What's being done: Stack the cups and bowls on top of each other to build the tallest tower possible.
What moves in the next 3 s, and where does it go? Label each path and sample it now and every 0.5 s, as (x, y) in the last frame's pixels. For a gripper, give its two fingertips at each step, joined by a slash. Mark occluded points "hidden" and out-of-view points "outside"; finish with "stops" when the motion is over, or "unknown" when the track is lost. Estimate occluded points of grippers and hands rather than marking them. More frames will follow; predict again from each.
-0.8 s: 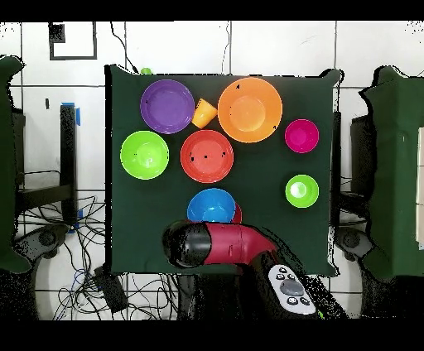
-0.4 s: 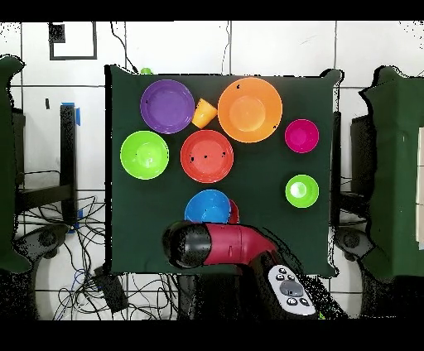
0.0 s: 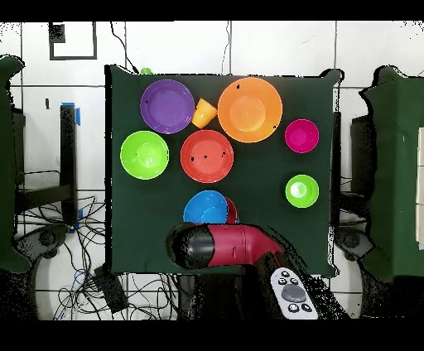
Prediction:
gripper: (192, 237)/(192, 237) (205, 230)/(205, 230) (214, 223)/(214, 223) (223, 211)/(223, 211) (237, 198)/(237, 198) (239, 186)/(239, 186) (234, 172)/(234, 172)

